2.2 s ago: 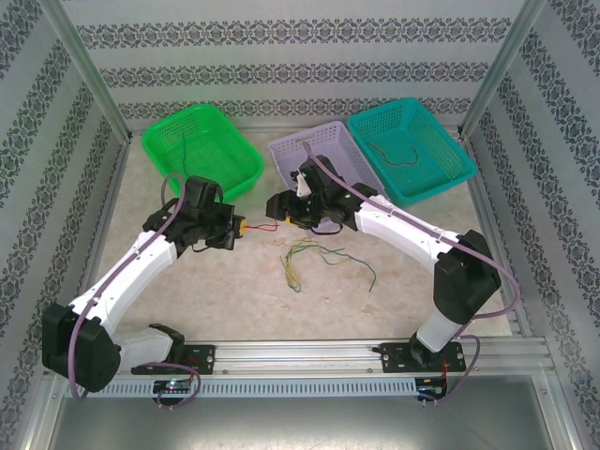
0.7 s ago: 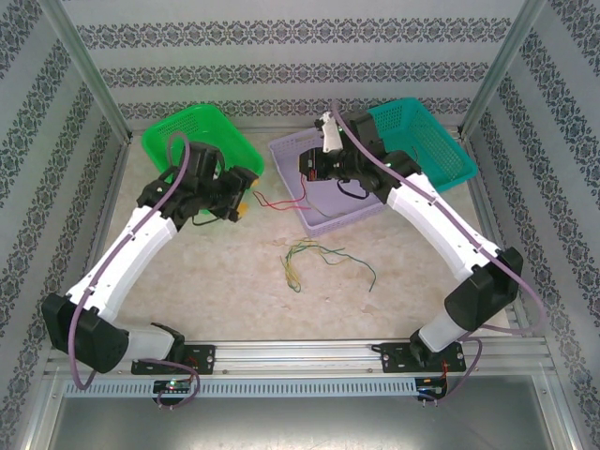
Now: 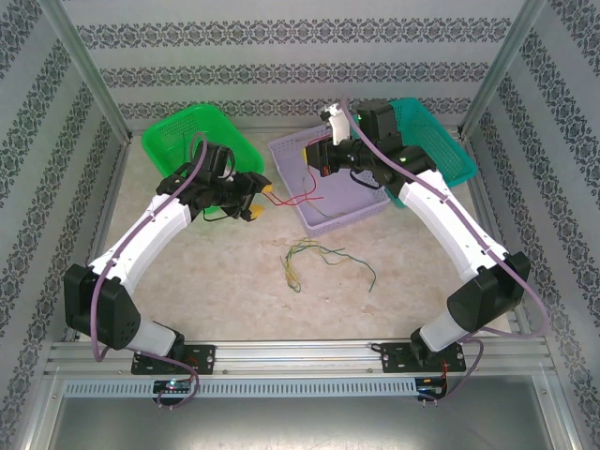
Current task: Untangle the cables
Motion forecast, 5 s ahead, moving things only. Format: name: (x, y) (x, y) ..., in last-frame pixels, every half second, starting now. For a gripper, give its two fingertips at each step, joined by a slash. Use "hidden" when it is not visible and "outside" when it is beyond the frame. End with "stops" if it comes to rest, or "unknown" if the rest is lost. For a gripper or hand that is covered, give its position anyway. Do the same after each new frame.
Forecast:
red cable: (299, 196) (299, 198) (276, 206) (293, 208) (297, 210) (295, 213) (293, 217) (296, 213) (299, 209) (322, 212) (386, 174)
robot's left gripper: (263, 207)/(271, 190) (269, 197)/(269, 197) (247, 196)/(247, 195) (240, 201)/(251, 183) (287, 193)/(301, 187) (297, 207)/(312, 204) (304, 202)/(314, 201) (243, 194)/(243, 194) (223, 208)/(223, 208) (225, 208)/(225, 208) (239, 164)/(245, 133)
robot's right gripper: (304, 153)/(304, 153) (300, 156)/(300, 156) (281, 190)/(281, 190) (303, 170)/(303, 169) (301, 179)/(301, 178) (301, 185)/(301, 184) (301, 184)/(301, 183) (339, 182)/(339, 181) (383, 192)/(384, 192) (384, 193)/(384, 194) (429, 165)/(430, 166)

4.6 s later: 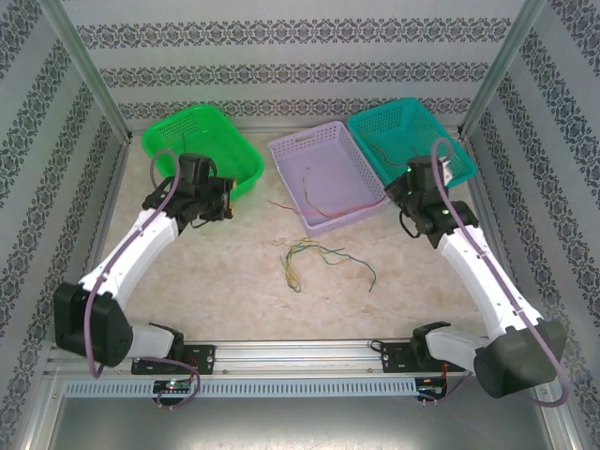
red cable: (331, 214) (405, 160) (409, 153) (402, 156) (395, 165) stops
green cable: (334, 257) (334, 257) (334, 257) (334, 257) (334, 257) (334, 257) (334, 257) (332, 257) (332, 253) (339, 238) (341, 223)
green cable: (302, 260) (302, 260) (302, 260) (302, 260) (302, 260) (302, 260) (302, 260) (300, 260) (288, 257) (254, 249) (232, 245)
yellow cable: (307, 257) (307, 257) (307, 257) (307, 257) (307, 257) (307, 257) (307, 257) (305, 257) (292, 255) (256, 249) (233, 247)
yellow cable: (299, 258) (299, 258) (299, 258) (299, 258) (299, 258) (299, 258) (299, 258) (297, 257) (286, 255) (250, 246) (227, 242)
robot's left gripper: (233, 204)/(234, 188) (236, 154)/(244, 124) (231, 180)/(241, 153) (224, 195)/(234, 168) (221, 199)/(231, 172) (226, 211)/(237, 189) (269, 265)/(292, 257) (271, 276)/(291, 274) (263, 269)/(264, 269) (218, 252)/(219, 252) (199, 251)/(200, 251)
robot's right gripper: (400, 186)/(400, 187) (445, 164)/(445, 164) (460, 151)/(460, 151) (434, 155)/(434, 156) (423, 155)/(433, 163) (431, 129)/(446, 138) (362, 238)/(379, 240) (352, 268)/(368, 264) (357, 265)/(358, 265) (361, 248)/(361, 248) (371, 238)/(372, 238)

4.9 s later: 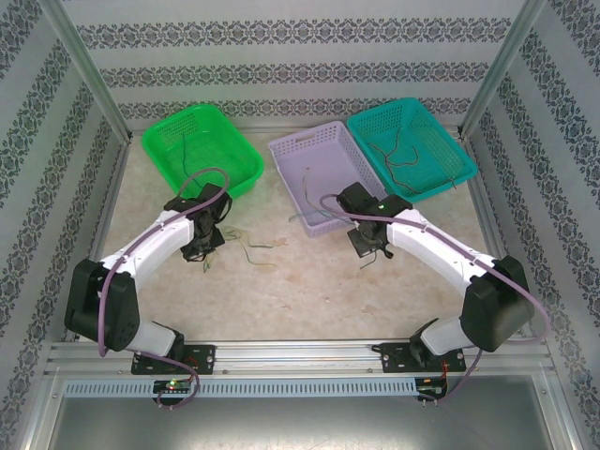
green cable: (343, 228) (334, 208) (314, 198) (302, 194) (297, 190) (292, 183) (284, 177) (272, 187) (265, 193) (263, 199) (262, 207)
green cable: (231, 243) (236, 251) stops
robot's left gripper: (201, 250)/(202, 250) (199, 253)/(219, 241) (215, 211)/(229, 186) (252, 209)/(259, 192) (243, 172)/(243, 172) (233, 184)/(244, 168) (239, 192)/(241, 162) (247, 194)/(243, 164) (235, 201)/(234, 188) (216, 175)/(216, 175) (226, 165)/(226, 164)
robot's right gripper: (371, 241)/(372, 241) (366, 224)/(367, 224) (355, 217)/(356, 217) (337, 213)/(337, 213) (335, 222)/(335, 221) (351, 207)/(352, 207) (338, 191)/(338, 191) (318, 197)/(319, 197) (320, 197)/(321, 197) (295, 228)/(296, 227) (288, 235)/(288, 235)

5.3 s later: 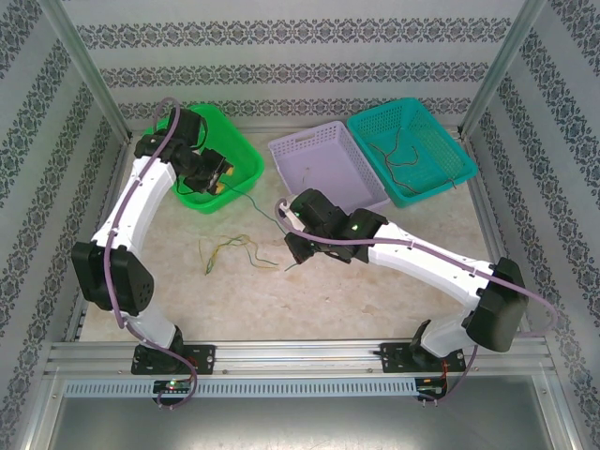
green cable: (261, 212) (258, 211) (256, 210) (263, 193) (263, 195) (263, 196) (263, 198) (261, 202) (249, 210) (253, 203) (280, 175)
robot's left gripper: (222, 185)/(229, 174) (216, 192)/(225, 175) (209, 198)/(220, 178) (219, 220)/(225, 190) (218, 222)/(215, 190) (219, 215)/(212, 185) (214, 204)/(210, 189) (204, 180)/(204, 180) (223, 147)/(223, 147) (198, 132)/(221, 108) (253, 146)/(270, 140)
robot's right gripper: (291, 241)/(291, 240) (292, 237)/(292, 237) (301, 231)/(302, 230) (299, 211)/(299, 210) (295, 210)/(296, 210) (295, 210)/(296, 210) (295, 212)/(296, 212) (292, 222)/(293, 222) (265, 244)/(265, 244) (272, 233)/(272, 233) (300, 185)/(300, 185)

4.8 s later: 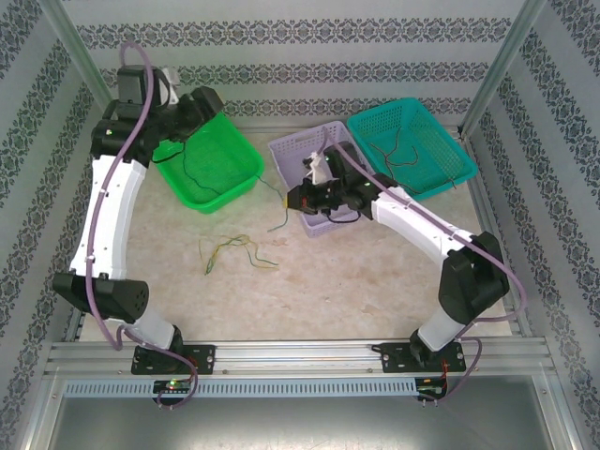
green cable: (267, 186) (298, 159) (304, 163) (309, 164) (315, 165) (316, 166) (314, 166) (290, 179) (282, 188) (219, 141) (207, 143)
robot's left gripper: (200, 120)/(219, 104) (278, 184)/(298, 186) (294, 185)/(314, 197) (309, 189)/(309, 189) (318, 197)/(318, 197) (330, 204)/(330, 204) (286, 178)/(299, 163) (278, 159)/(287, 149) (272, 161)/(272, 161) (215, 108)/(215, 108) (194, 115)/(194, 114)
robot's right gripper: (285, 205)/(285, 205) (310, 174)/(311, 174) (312, 177)/(312, 177) (315, 172)/(316, 173) (318, 176)/(319, 177) (322, 182)/(323, 183) (320, 182)/(320, 182) (295, 196)/(296, 195) (289, 202)/(290, 202) (308, 182)/(323, 177) (309, 189)/(324, 185)

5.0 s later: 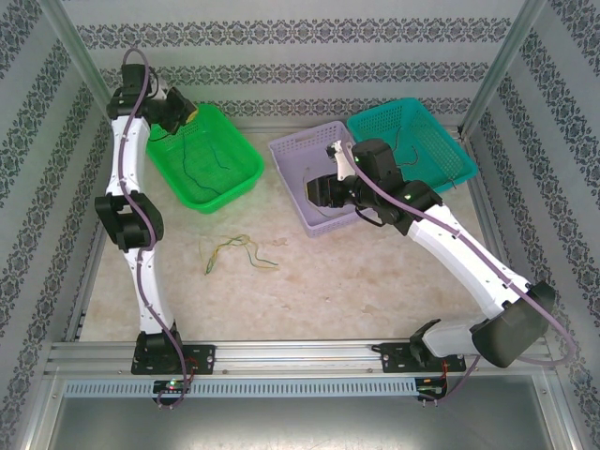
green cable: (237, 253) (237, 253) (237, 253) (239, 250) (245, 246) (257, 241) (268, 236) (293, 243) (318, 249) (333, 255) (334, 261)
yellow cable: (236, 250) (236, 250) (236, 250) (239, 248) (246, 244) (258, 239) (269, 234) (294, 241) (320, 247) (335, 254) (336, 260)
yellow cable: (229, 247) (229, 247) (229, 247) (232, 245) (239, 240) (251, 232) (262, 224) (255, 216) (248, 209) (254, 206) (278, 209)
robot's left gripper: (194, 112)/(195, 112) (194, 140)/(204, 123) (188, 148)/(202, 133) (191, 268)/(209, 251) (214, 246)/(214, 246) (240, 220)/(240, 220) (240, 222)/(240, 221) (215, 214)/(215, 214) (203, 217)/(203, 217) (224, 210)/(225, 210) (246, 209)/(246, 209)
robot's right gripper: (309, 188)/(324, 184) (312, 193)/(327, 190) (314, 197)/(329, 194) (305, 237)/(319, 233) (295, 246)/(309, 241) (283, 240)/(298, 236) (279, 247)/(293, 242) (297, 250)/(298, 249) (349, 249)/(350, 248) (345, 263)/(346, 262) (335, 232)/(351, 226)

